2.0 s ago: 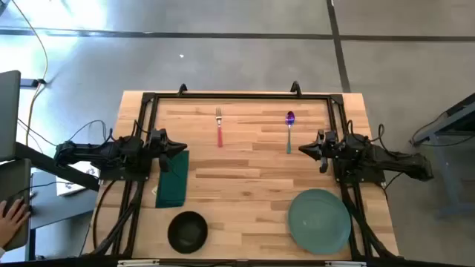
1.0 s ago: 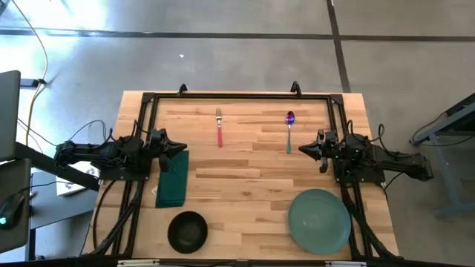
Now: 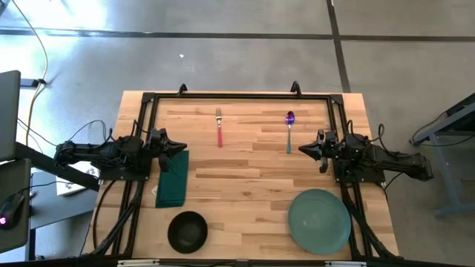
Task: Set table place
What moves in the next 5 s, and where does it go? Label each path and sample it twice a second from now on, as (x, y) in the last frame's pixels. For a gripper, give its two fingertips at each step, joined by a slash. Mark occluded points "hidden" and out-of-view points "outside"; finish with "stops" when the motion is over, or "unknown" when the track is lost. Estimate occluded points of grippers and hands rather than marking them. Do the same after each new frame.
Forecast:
teal plate: (319, 221) (319, 221) (319, 221) (319, 221) (319, 221) (319, 221) (319, 221) (319, 221) (319, 221) (305, 221) (287, 212)
robot's left gripper: (187, 146)/(187, 146) (186, 143)/(186, 143) (186, 141)/(186, 141) (188, 140)/(188, 140) (197, 145)/(197, 145) stops
robot's right gripper: (298, 149)/(298, 149) (298, 149)/(298, 149) (299, 142)/(299, 142) (301, 137)/(301, 137) (306, 142)/(306, 142) (325, 172)/(325, 172) (324, 191)/(326, 189) (323, 194)/(327, 188) (318, 196)/(321, 189) (316, 196)/(316, 195) (291, 184)/(291, 184)

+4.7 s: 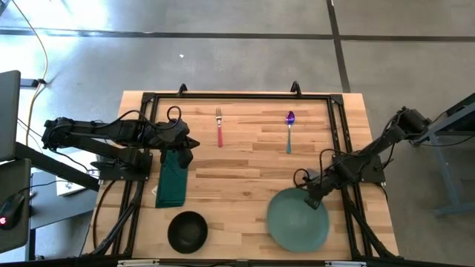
teal plate: (298, 220) (279, 206) (261, 192) (251, 183) stops
robot's left gripper: (199, 144)/(199, 144) (199, 144)/(199, 144) (197, 145)/(197, 145) (197, 145)/(197, 145) (197, 145)/(197, 145) (197, 145)/(197, 145) (189, 147)/(189, 147) (175, 180)/(175, 181) (179, 199)/(182, 210) (183, 205)/(186, 216) (182, 206)/(185, 217)
robot's right gripper: (310, 197)/(310, 197) (279, 169)/(279, 169) (259, 155)/(259, 155) (263, 159)/(263, 159) (262, 158)/(262, 158) (261, 158)/(263, 156) (261, 154)/(262, 152) (255, 133)/(256, 130) (259, 124)/(260, 120) (262, 125)/(263, 122) (263, 125)/(263, 122)

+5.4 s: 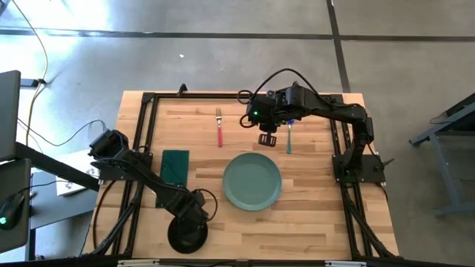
black bowl: (188, 232) (195, 229) (229, 192) (244, 170) (246, 177) (247, 182) (250, 182) stops
robot's left gripper: (183, 210)/(184, 215) (191, 209)/(191, 209) (232, 166)/(232, 166) (239, 154)/(239, 154) (247, 162)/(247, 162) (247, 166)/(247, 166) (247, 164)/(247, 167) (249, 147)/(251, 155) (221, 126)/(227, 135) (205, 132)/(214, 137) (211, 123)/(219, 127)
robot's right gripper: (263, 125)/(263, 122) (267, 122)/(268, 119) (281, 113)/(283, 110) (286, 109)/(288, 106) (285, 108)/(288, 105) (286, 109)/(288, 105) (286, 109)/(288, 105) (286, 109)/(288, 105) (287, 108)/(288, 105) (299, 87)/(302, 84) (298, 74)/(301, 72)

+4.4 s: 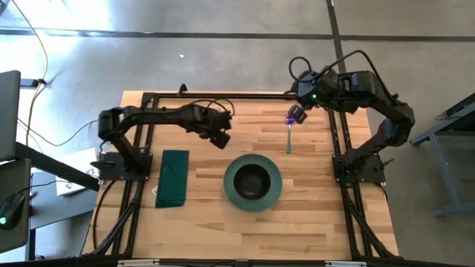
robot's left gripper: (206, 131)/(215, 136) (211, 124)/(220, 128) (214, 124)/(223, 126) (216, 131)/(225, 131) (217, 124)/(226, 124) (214, 125)/(223, 124) (213, 128)/(222, 128) (218, 128)/(219, 128) (218, 129)/(219, 129) (223, 125)/(223, 125) (224, 125)/(224, 125)
robot's right gripper: (296, 93)/(299, 90) (300, 77)/(303, 74) (292, 61)/(294, 58) (295, 54)/(298, 52) (292, 54)/(295, 52) stops

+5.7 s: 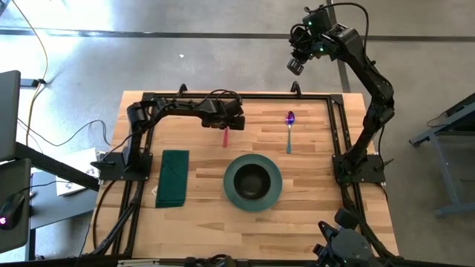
robot's left gripper: (223, 124)/(232, 125) (224, 127)/(231, 127) (228, 127)/(228, 127) (227, 127)/(228, 127) (227, 126)/(227, 126) (228, 122)/(230, 123) (225, 123)/(232, 125) (229, 123)/(234, 125) (232, 123)/(232, 123) (231, 123)/(231, 123) (235, 114)/(239, 115)

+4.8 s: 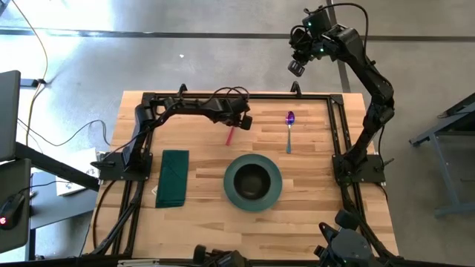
fork with pink handle: (233, 126) (233, 126) (233, 127) (233, 127) (234, 127) (235, 124) (235, 122) (238, 112) (233, 104) stops
robot's left gripper: (235, 120)/(236, 121) (229, 108)/(237, 111) (233, 106)/(242, 109) (238, 109)/(245, 112) (237, 112)/(241, 114) (239, 113)/(239, 113) (239, 111)/(239, 111) (245, 96)/(245, 96) (240, 76)/(240, 76) (243, 81)/(243, 81) (247, 80)/(247, 80)
robot's right gripper: (292, 57)/(294, 54) (292, 57)/(294, 54) (291, 57)/(293, 54) (291, 58)/(293, 55) (291, 57)/(293, 55) (291, 57)/(293, 55) (292, 57)/(295, 54) (287, 72)/(287, 72) (263, 97)/(263, 97) (247, 116)/(245, 113) (240, 118)/(237, 114)

